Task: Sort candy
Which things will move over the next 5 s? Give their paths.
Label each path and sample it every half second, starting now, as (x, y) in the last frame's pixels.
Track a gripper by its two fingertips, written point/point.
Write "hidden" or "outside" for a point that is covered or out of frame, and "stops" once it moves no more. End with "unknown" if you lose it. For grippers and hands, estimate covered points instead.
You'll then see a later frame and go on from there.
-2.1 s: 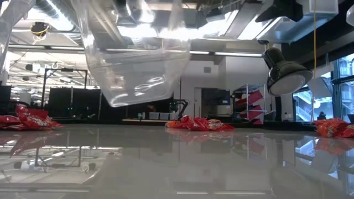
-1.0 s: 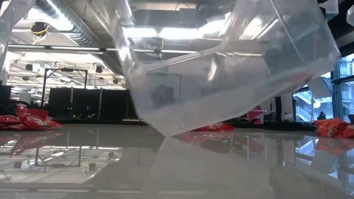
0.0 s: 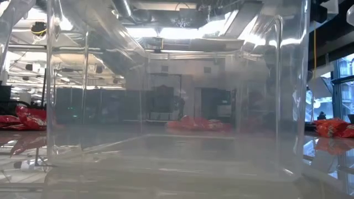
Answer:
clear plastic bin: (178, 77) (178, 77) (178, 77) (178, 77) (178, 77) (178, 77) (184, 78) (198, 78) stops
clear plastic bin: (7, 25) (7, 25) (7, 25) (7, 25) (7, 25) (8, 43) (21, 60) (41, 64) (28, 66) (28, 71) (29, 75)
robot's left gripper: outside outside outside (31, 2)/outside (26, 47)/outside (5, 47)/(2, 46) (13, 26)/(12, 25) (61, 41)/(60, 41) (16, 47)/(15, 47) (34, 54)/(23, 51) (37, 32)/(25, 24)
robot's right gripper: (279, 12)/(284, 25) (286, 5)/(288, 23) (272, 3)/(275, 23) (273, 2)/(275, 25) outside/(282, 16) outside/(280, 16) outside/(278, 16) stops

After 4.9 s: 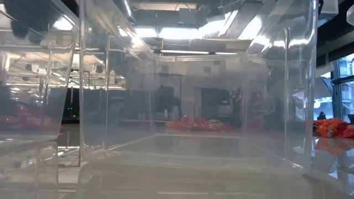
clear plastic bin: (198, 78) (198, 78) (198, 78) (197, 78) (196, 78) (158, 80) (158, 83) (169, 88) (171, 94) stops
robot's left gripper: (34, 42)/(20, 36) outside outside outside outside outside outside stops
robot's right gripper: outside/(277, 16) outside (220, 4)/(220, 20) (198, 39)/(201, 48) (187, 68)/(193, 73) (187, 64)/(187, 64) (169, 47)/(169, 47) (160, 51)/(160, 53) (157, 46)/(159, 54) outside/(171, 6) outside

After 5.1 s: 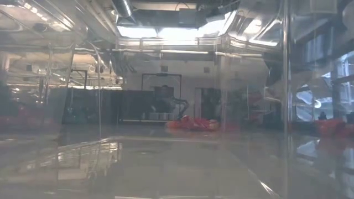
robot's left gripper: outside outside outside outside outside outside outside outside outside (141, 18)/(144, 9) (137, 30)/(140, 25)
robot's right gripper: outside outside outside outside outside outside outside outside outside (281, 15)/(281, 15) (317, 49)/(317, 49)

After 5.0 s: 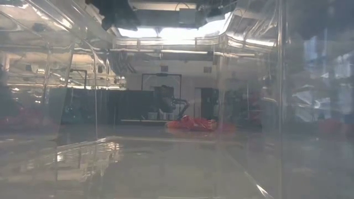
robot's left gripper: (137, 30)/(140, 25) (137, 34)/(140, 29) (143, 46)/(145, 41) (146, 43)/(149, 37) (146, 43)/(149, 37) (146, 43)/(148, 38) (147, 42)/(149, 37) (148, 41)/(150, 36) (147, 42)/(148, 38) stops
robot's right gripper: (317, 49)/(317, 49) (323, 86)/(337, 82) (326, 105)/(339, 100) (328, 121)/(341, 115) (328, 116)/(329, 115) (296, 50)/(296, 50) outside outside outside (304, 37)/(313, 41) (307, 93)/(327, 95)

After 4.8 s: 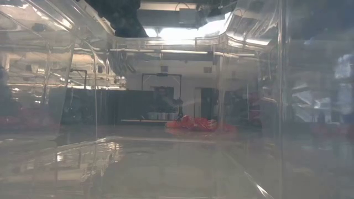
red candy packet: (347, 131) (347, 131) (347, 131) (347, 129) hidden (329, 7) hidden (351, 139) (350, 142) (348, 145) (347, 147)
robot's right gripper: (311, 78)/(325, 80) (311, 107)/(331, 108) (311, 124)/(330, 126) (303, 124)/(308, 125) (270, 54)/(273, 56) outside outside outside outside (315, 23)/(319, 28) (346, 78)/outside

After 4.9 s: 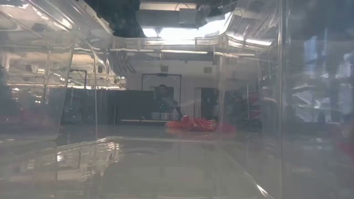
red Skittles packet: (331, 128) (331, 128) (331, 128) (331, 128) (331, 128) (331, 128) hidden (210, 8) (175, 7) (133, 29) (47, 141)
robot's left gripper: (145, 44)/(146, 40) (145, 44)/(147, 40) (145, 44)/(146, 40) (141, 48)/(142, 43) (139, 49)/(141, 45) (140, 49)/(141, 44) (140, 49)/(142, 44) (144, 37)/(147, 31) (148, 18)/(149, 11) (144, 18)/(144, 10) (138, 10)/(137, 1)
robot's right gripper: (333, 67)/(341, 68) outside outside outside/(347, 114) outside outside (280, 61)/(280, 62) outside outside outside outside

